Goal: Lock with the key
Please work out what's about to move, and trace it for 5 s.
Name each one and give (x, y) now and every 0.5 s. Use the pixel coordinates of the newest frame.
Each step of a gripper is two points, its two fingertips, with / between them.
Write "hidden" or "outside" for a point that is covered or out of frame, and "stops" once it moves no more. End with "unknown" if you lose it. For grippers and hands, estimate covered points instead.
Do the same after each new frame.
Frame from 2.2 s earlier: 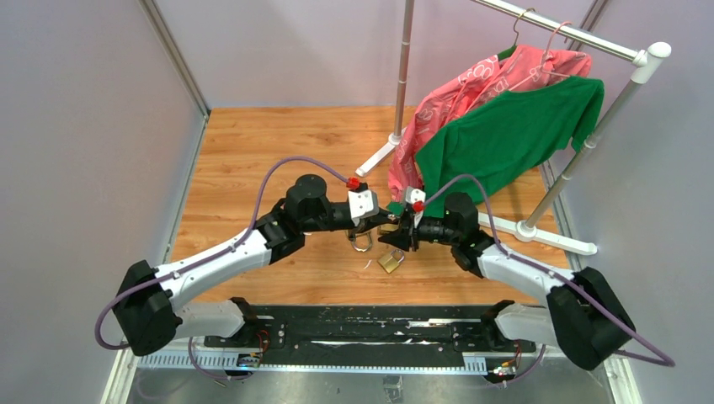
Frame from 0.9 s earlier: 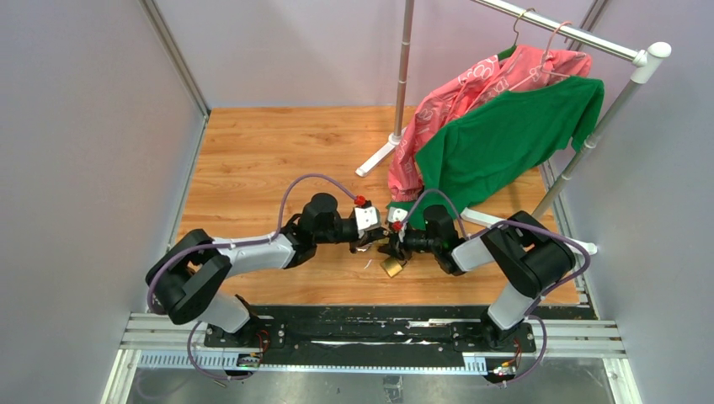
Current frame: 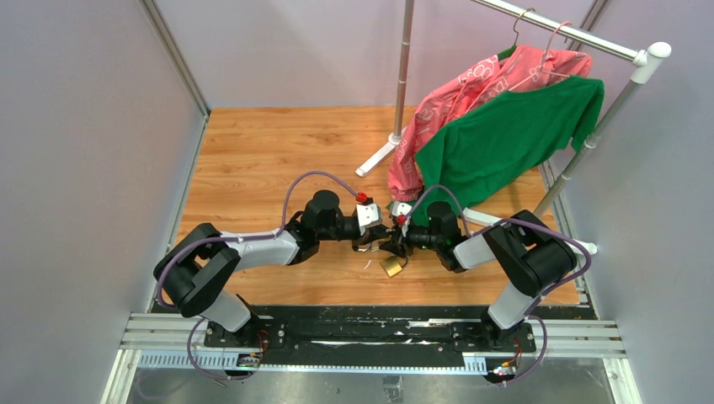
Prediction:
long-shackle brass padlock: (376, 237) (374, 237) (371, 238) (379, 250) (391, 266) (392, 271) (389, 272) (387, 267) (384, 259) (387, 231) (382, 175)
robot's left gripper: (388, 240)/(388, 240) (386, 242)/(386, 242) (380, 243)/(380, 243) (378, 247)/(378, 247) (366, 277)/(366, 277) (365, 278)/(365, 278) (363, 278)/(363, 278) (362, 280)/(362, 280) (362, 281)/(362, 281) (360, 277)/(360, 277) (347, 217)/(353, 234)
robot's right gripper: (378, 243)/(380, 234) (378, 237)/(380, 229) (383, 231)/(385, 222) (388, 231)/(391, 215) (395, 228)/(399, 213) (389, 249)/(402, 229) (399, 284)/(414, 264) (390, 274)/(405, 256) (387, 251)/(390, 248) (400, 248)/(400, 248) (388, 175)/(388, 175)

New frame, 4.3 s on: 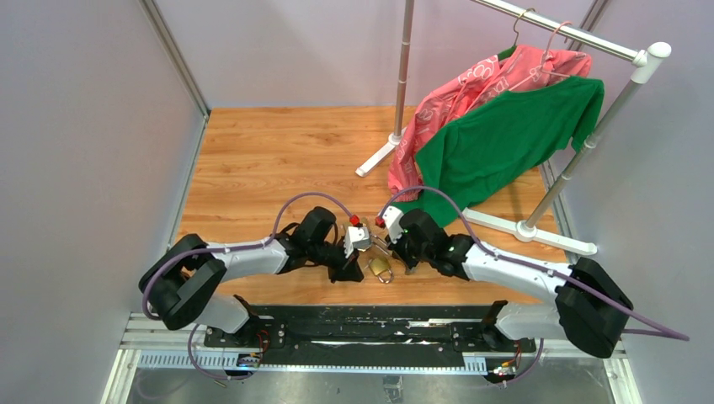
long-shackle brass padlock: (388, 250) (384, 195) (379, 140) (371, 137) (371, 142) (372, 144) (373, 162) (374, 183) (375, 203) (374, 214) (374, 223)
robot's left gripper: (362, 280)/(362, 280) (354, 248)/(357, 262) (349, 168)/(356, 192) (364, 151)/(366, 176) (368, 160)/(368, 174) (369, 165)/(369, 168) (368, 164)/(368, 166) (370, 182)/(370, 183) (363, 215)/(363, 217) (361, 223)/(361, 225) (360, 229)/(360, 231)
robot's right gripper: (396, 251)/(396, 251) (397, 213)/(397, 213) (384, 138)/(385, 138) (377, 146)/(378, 146) (374, 149)/(374, 148) (377, 154)/(378, 153) (375, 155)/(375, 155) (374, 177)/(387, 154) (398, 188)/(406, 152) (388, 214)/(388, 194) (387, 212)/(387, 212)

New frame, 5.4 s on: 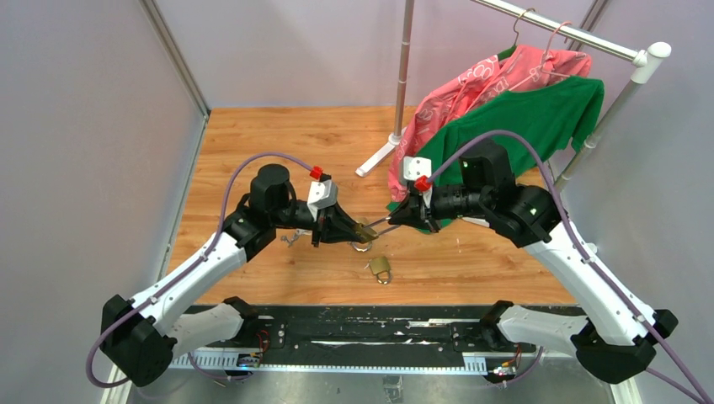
long-shackle brass padlock: (375, 229) (373, 228) (371, 228) (369, 227) (367, 227) (368, 222) (370, 216) (372, 208) (371, 207) (373, 201) (375, 193)
robot's left gripper: (363, 234)/(363, 235) (360, 233)/(360, 235) (359, 237)/(359, 238) (356, 234)/(356, 235) (353, 235)/(353, 236) (349, 232)/(350, 233) (358, 226)/(359, 227) (361, 218)/(361, 219) (361, 217)/(362, 218) (363, 212)/(363, 213) (367, 207)/(367, 208)
robot's right gripper: (387, 220)/(387, 219) (383, 217)/(383, 216) (379, 218)/(379, 217) (378, 219)/(378, 218) (375, 220)/(375, 219) (370, 213)/(370, 213) (373, 217)/(375, 206) (367, 240)/(369, 213) (363, 227)/(365, 212) (379, 224)/(384, 195) (377, 216)/(382, 195)

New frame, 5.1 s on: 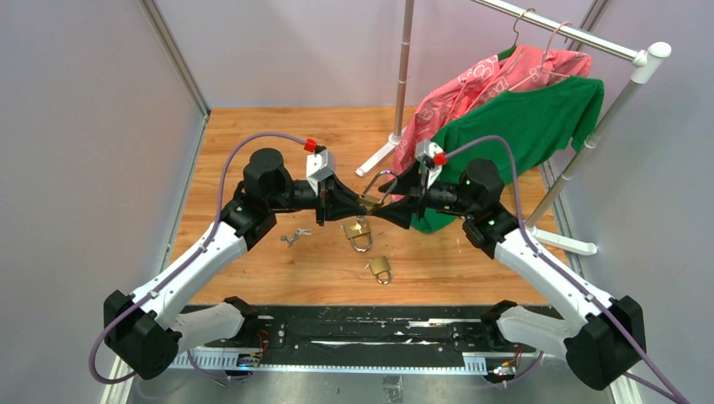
long-shackle brass padlock: (376, 192) (374, 189) (381, 180) (396, 163) (400, 158) (401, 158) (402, 158) (402, 159) (399, 163) (391, 172) (389, 179)
robot's left gripper: (367, 207)/(367, 208) (366, 206)/(367, 207) (366, 190)/(368, 205) (354, 162)/(359, 185) (383, 150)/(381, 175) (384, 156)/(383, 169) (390, 159)/(389, 167) (389, 162)/(389, 166) (390, 159)/(391, 163) (380, 173)/(381, 178) (381, 179)/(382, 185)
robot's right gripper: (373, 210)/(378, 189) (370, 203)/(370, 202) (372, 192)/(373, 191) (389, 171)/(389, 169) (392, 166)/(392, 164) (392, 165)/(392, 164) (389, 168)/(390, 166) (389, 171)/(390, 166) (398, 176)/(414, 156) (415, 159)/(429, 165) (403, 170)/(407, 175)

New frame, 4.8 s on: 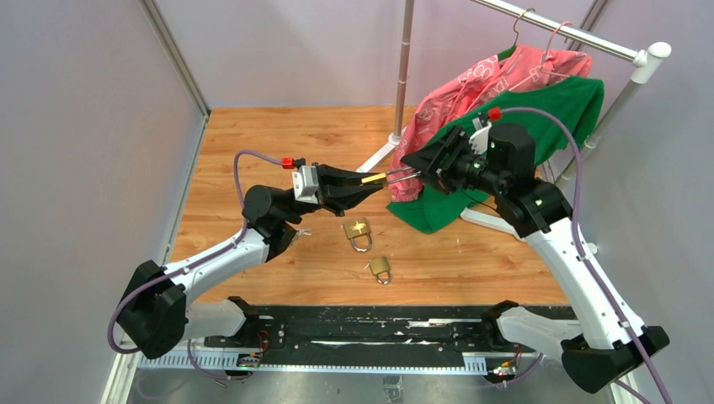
long-shackle brass padlock: (387, 176) (391, 184) (394, 192) (394, 198) (394, 203) (393, 205) (392, 208) (383, 215) (375, 218) (370, 207) (366, 204)
robot's left gripper: (381, 178)/(382, 183) (383, 189)/(383, 193) (384, 197)/(384, 201) (384, 199)/(384, 204) (384, 204)/(383, 208) (384, 206)/(383, 210) (383, 209)/(382, 212) (380, 211)/(380, 214) (368, 216)/(368, 219) (363, 210)/(364, 214) (359, 201)/(360, 206)
robot's right gripper: (403, 158)/(413, 171) (407, 169)/(408, 169) (405, 190)/(407, 187) (403, 198)/(405, 191) (403, 198)/(403, 196) (403, 202)/(403, 202) (400, 207)/(400, 206) (401, 217)/(403, 211) (399, 230)/(402, 219) (405, 197)/(423, 193) (381, 199)/(398, 194)

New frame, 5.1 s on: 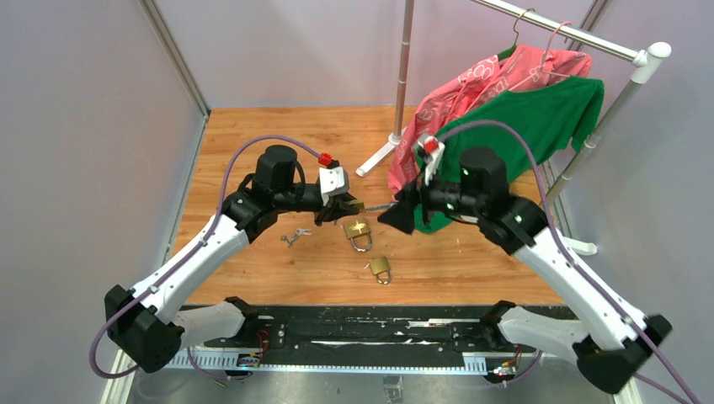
long-shackle brass padlock: (366, 208) (367, 205) (368, 203) (371, 202) (374, 199) (374, 196) (373, 194) (360, 217) (336, 275) (339, 281) (339, 281)
robot's left gripper: (359, 206)/(359, 210) (358, 213)/(358, 218) (362, 207)/(363, 211) (362, 202)/(363, 212) (368, 200)/(368, 202) (367, 193)/(368, 196) (363, 186)/(364, 190) (367, 185)/(368, 189) (341, 191)/(343, 194) (324, 224)/(325, 227) (295, 205)/(312, 233)
robot's right gripper: (379, 214)/(395, 196) (365, 230)/(366, 199) (355, 217)/(355, 210) (356, 217)/(357, 212) (358, 212)/(359, 207) (361, 204)/(371, 180) (408, 165)/(425, 172) (390, 182)/(400, 189) (398, 182)/(412, 189) (365, 226)/(381, 218) (342, 277)/(346, 256)

